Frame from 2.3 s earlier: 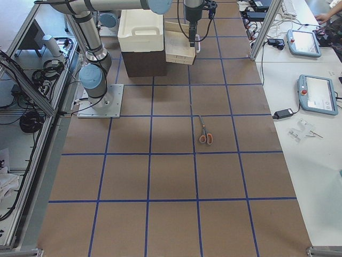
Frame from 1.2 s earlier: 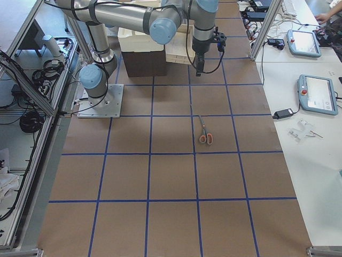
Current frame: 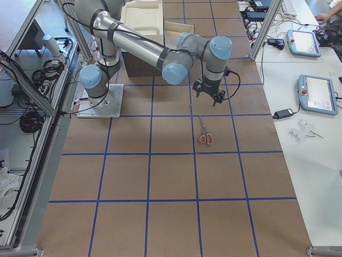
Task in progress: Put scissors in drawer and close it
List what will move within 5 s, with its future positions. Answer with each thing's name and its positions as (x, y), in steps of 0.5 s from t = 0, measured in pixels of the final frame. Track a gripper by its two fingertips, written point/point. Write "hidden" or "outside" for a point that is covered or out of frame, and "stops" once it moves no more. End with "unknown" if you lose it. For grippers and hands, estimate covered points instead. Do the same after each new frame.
robot's right gripper: (198, 97)/(213, 105) (194, 104)/(211, 106) (193, 111)/(210, 111) (193, 123)/(209, 121) (193, 132)/(208, 130) (195, 131)/(211, 130) (196, 130)/(211, 130) (197, 129)/(211, 128) (198, 131)/(212, 130) (200, 132)/(210, 131) (202, 132)/(207, 132)

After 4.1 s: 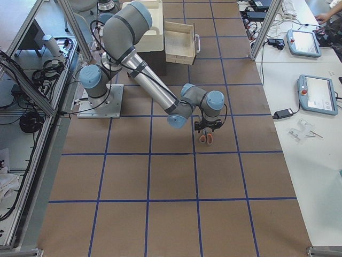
orange-handled scissors: (206, 132) (206, 131) (207, 130) (207, 122) (206, 92) (202, 64) (193, 40) (188, 38) (184, 38) stops
robot's right gripper: (199, 131)/(212, 130) (201, 132)/(209, 131) (202, 132)/(207, 132) (205, 123)/(211, 123) (205, 95)/(211, 94) (200, 65)/(206, 65) (192, 42)/(198, 42) (184, 34)/(189, 34) (183, 39)/(188, 39) (182, 40)/(187, 40) (180, 36)/(190, 36)

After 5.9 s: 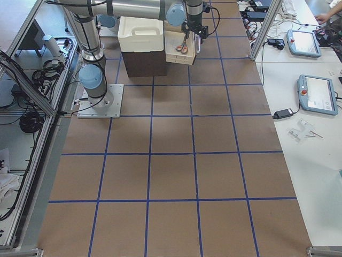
orange-handled scissors: (183, 45) (183, 45) (183, 45) (183, 45) (183, 45) (183, 45) (183, 45) (182, 45) (181, 44) (177, 43) (173, 42)
wooden drawer with white handle: (180, 43) (180, 43) (180, 43) (180, 43) (180, 43) (180, 43) (180, 43) (180, 43) (178, 42) (175, 41) (170, 41)
robot's left gripper: outside/(189, 2) (198, 11)/(201, 18) (207, 22)/(210, 28) (210, 32)/(214, 39) (208, 40)/(211, 48) (204, 47)/(207, 55) (202, 49)/(205, 58) (200, 49)/(202, 58) (198, 48)/(200, 57) (195, 43)/(197, 52) (191, 40)/(192, 49)
robot's right gripper: (188, 38)/(201, 43) (191, 44)/(198, 54) (192, 44)/(193, 55) (191, 46)/(190, 56) (192, 47)/(190, 57) stops

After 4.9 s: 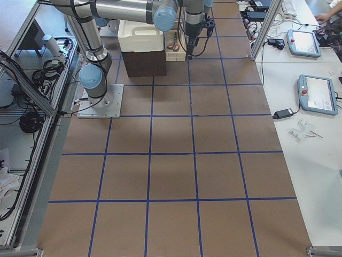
wooden drawer with white handle: (171, 41) (165, 40) (160, 40) (156, 40) (152, 41) stops
robot's left gripper: (191, 40)/(193, 49) (186, 38)/(187, 47) (178, 36)/(178, 46) (173, 35)/(173, 45) (173, 33)/(173, 43) (183, 21)/(184, 30) (185, 3)/(187, 11) outside outside outside outside
robot's right gripper: (193, 48)/(190, 59) (192, 49)/(189, 59) (192, 49)/(189, 59) (192, 49)/(189, 59) (192, 49)/(189, 59) (191, 49)/(189, 60) (191, 49)/(189, 60) (191, 48)/(189, 59) (190, 43)/(187, 53) stops

